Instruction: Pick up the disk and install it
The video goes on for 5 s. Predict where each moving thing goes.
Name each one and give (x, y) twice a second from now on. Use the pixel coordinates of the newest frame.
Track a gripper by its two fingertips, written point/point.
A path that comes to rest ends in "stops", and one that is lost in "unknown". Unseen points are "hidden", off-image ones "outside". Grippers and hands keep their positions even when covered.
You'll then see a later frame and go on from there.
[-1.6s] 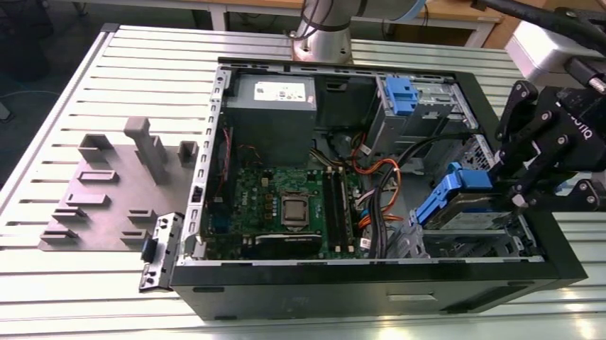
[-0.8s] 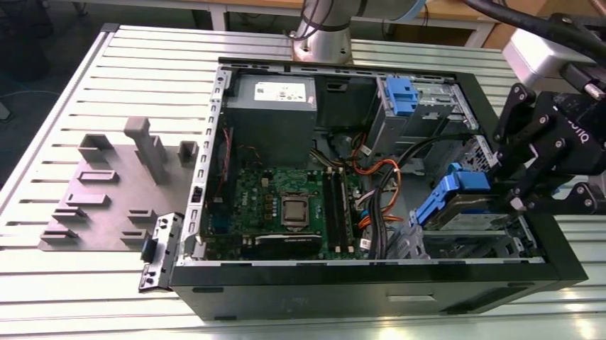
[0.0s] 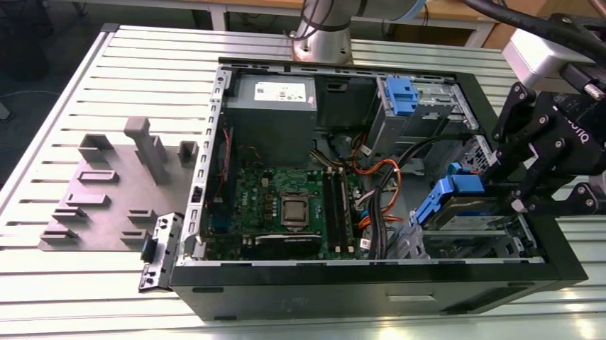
hard disk in blue caddy: (453, 204) (450, 217) (448, 228) stops

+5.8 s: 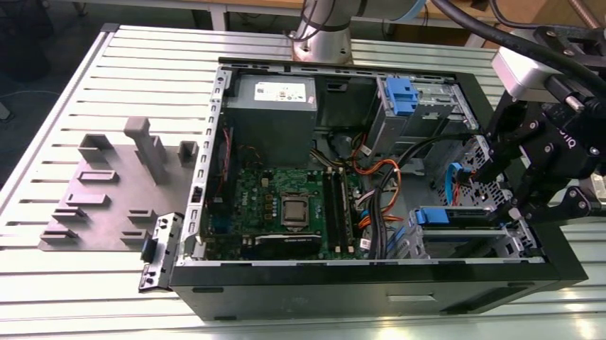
black robot gripper: (473, 178)/(489, 218) (473, 178)/(488, 219) (472, 178)/(487, 219) (472, 178)/(487, 220) (470, 176)/(485, 216) (468, 173)/(484, 212) (467, 171)/(482, 209) (465, 169)/(480, 206) (464, 166)/(479, 204) (462, 164)/(477, 201) (461, 161)/(475, 198)

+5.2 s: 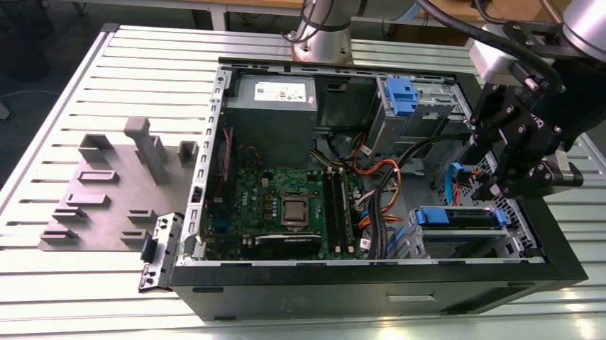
black robot gripper: (460, 161)/(474, 197) (460, 161)/(474, 197) (458, 162)/(472, 199) (457, 165)/(470, 201) (456, 166)/(468, 202) (456, 167)/(467, 201) (456, 171)/(466, 198) (457, 174)/(464, 194) (458, 178)/(463, 191) (459, 181)/(463, 190) (460, 184)/(464, 193)

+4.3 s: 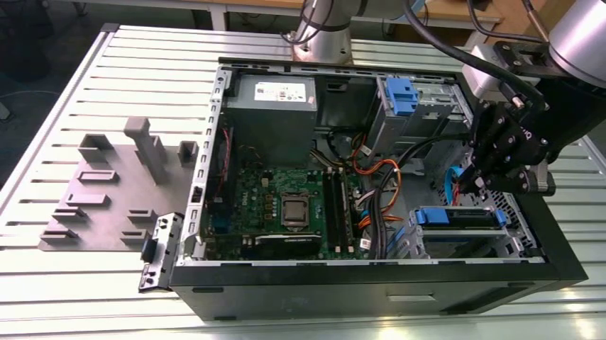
black robot gripper: (458, 180)/(462, 189) (459, 183)/(463, 192) (461, 185)/(464, 194) (462, 189)/(466, 198) (464, 194)/(468, 203) (464, 196)/(468, 206) (463, 198)/(467, 208) stops

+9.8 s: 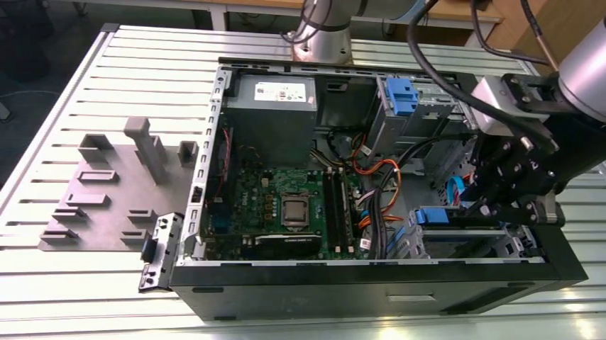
black robot gripper: (461, 196)/(468, 213) (466, 192)/(472, 209) (470, 190)/(477, 207) (472, 189)/(480, 206) (476, 189)/(484, 206) stops

